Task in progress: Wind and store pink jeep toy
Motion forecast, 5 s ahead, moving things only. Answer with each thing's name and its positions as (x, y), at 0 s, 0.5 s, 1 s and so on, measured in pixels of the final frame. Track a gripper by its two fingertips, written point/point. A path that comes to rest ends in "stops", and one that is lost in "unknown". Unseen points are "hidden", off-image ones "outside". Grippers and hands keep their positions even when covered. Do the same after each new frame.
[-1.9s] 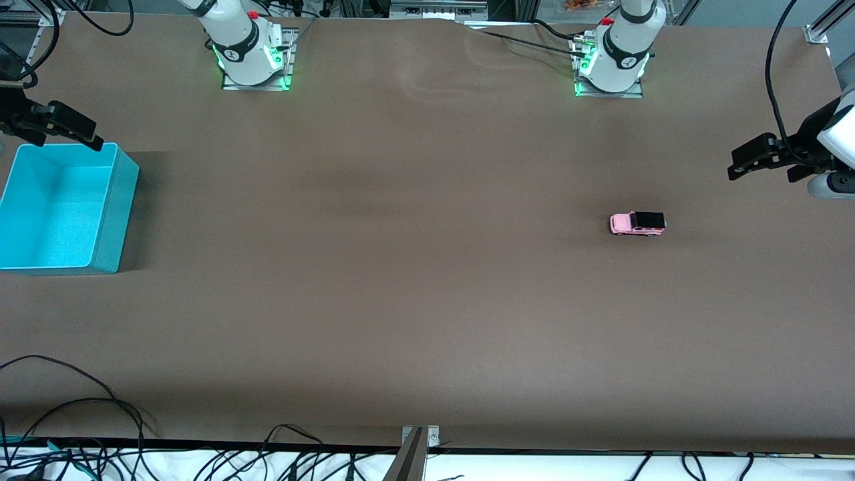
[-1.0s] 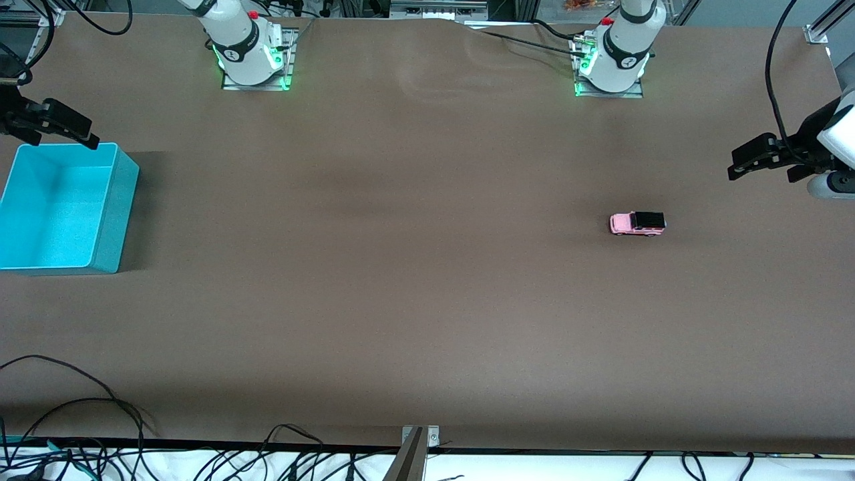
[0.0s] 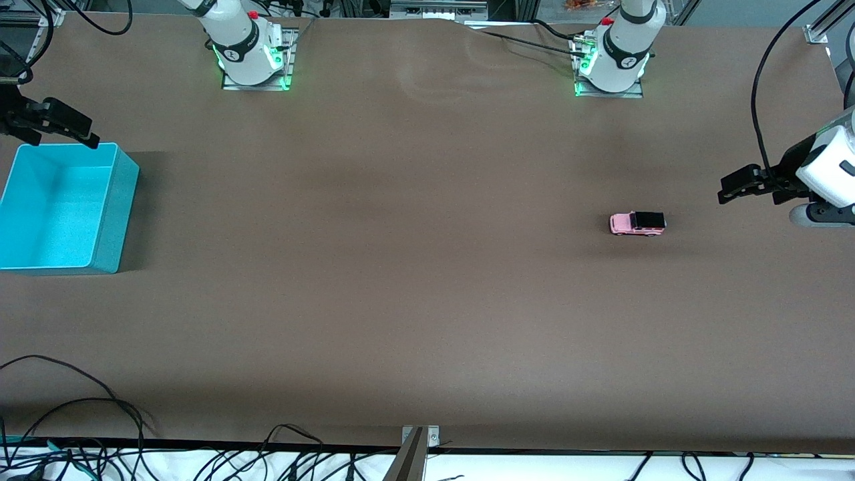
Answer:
robot's left gripper: (722, 198)/(773, 198) (706, 220)/(751, 212) (688, 235)/(726, 216) (666, 242)/(690, 213) (654, 250)/(662, 215) (648, 245)/(650, 211) (643, 237)/(643, 204) (641, 237)/(638, 208) (640, 233)/(637, 213) stops

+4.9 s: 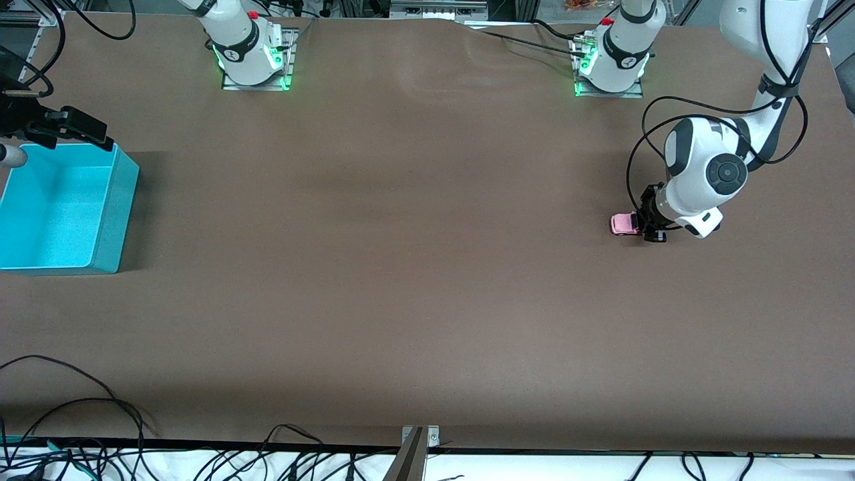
pink toy jeep: (639, 223) (657, 224) (677, 224) (693, 224) (708, 224) (720, 224) (722, 225) (719, 225) (698, 225) (648, 223) (558, 218)
robot's left gripper: (640, 232)/(639, 215) (656, 232)/(655, 214) (681, 233)/(679, 215) (697, 233)/(694, 216) (712, 233)/(710, 216) (723, 233)/(720, 216) (733, 234)/(730, 216) (730, 239)/(728, 218) (741, 244)/(739, 209) (730, 241)/(734, 204) (725, 243)/(745, 209)
robot's right gripper: (58, 147)/(109, 148) (58, 146)/(110, 148) (61, 142)/(112, 143) (63, 135)/(116, 136) (64, 130)/(116, 130) (63, 130)/(116, 130) (63, 132)/(116, 132) (65, 135)/(117, 136) (66, 139)/(118, 140) stops

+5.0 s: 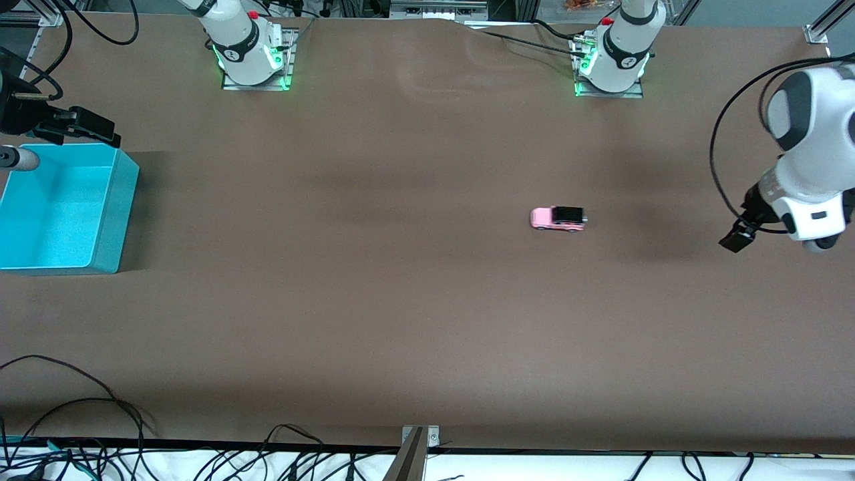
pink toy jeep: (558, 218) (442, 211) (318, 201) (210, 190) (162, 185) stops
robot's left gripper: (725, 243)/(745, 209) (733, 220)/(774, 198) (717, 214)/(764, 207) (705, 208)/(754, 210) (702, 207)/(751, 210) (705, 207)/(754, 210) (703, 208)/(752, 210) (720, 206)/(771, 208) (725, 202)/(779, 204) (735, 194)/(791, 197) (743, 192)/(800, 195)
robot's right gripper: (65, 142)/(117, 145) (66, 143)/(117, 146) (69, 141)/(120, 144) (71, 139)/(122, 142) (62, 139)/(112, 144) (36, 138)/(84, 149) (36, 148)/(69, 172) (80, 158)/(94, 192) (127, 165)/(129, 200) (155, 172)/(152, 204) (157, 170)/(154, 202)

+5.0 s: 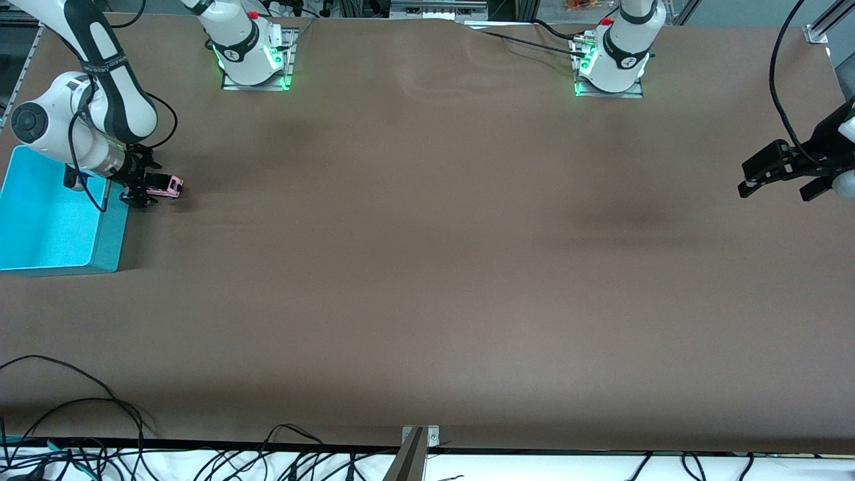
pink toy jeep: (158, 184) (158, 184) (154, 188) (132, 187) (87, 183) (62, 179) (71, 180) (78, 183) stops
robot's right gripper: (157, 170)/(154, 202) (161, 174)/(158, 198) (159, 182)/(155, 199) (140, 181)/(136, 199) (91, 176)/(88, 197) (62, 170)/(62, 189) (72, 174)/(72, 191) (82, 176)/(81, 193) (80, 175)/(80, 207) (28, 154)/(29, 192) outside

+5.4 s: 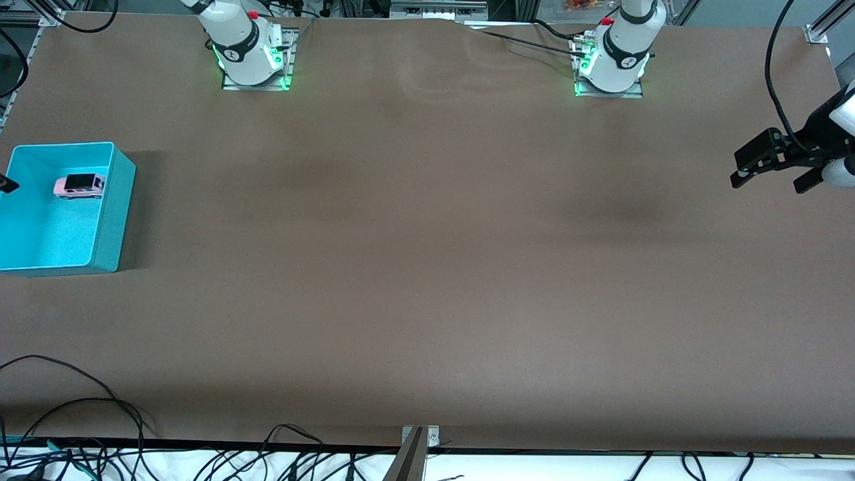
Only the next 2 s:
robot's right gripper: outside/(16, 190) (18, 162)/(58, 182) (54, 169)/(104, 180) (45, 173)/(97, 182) (48, 165)/(99, 173)

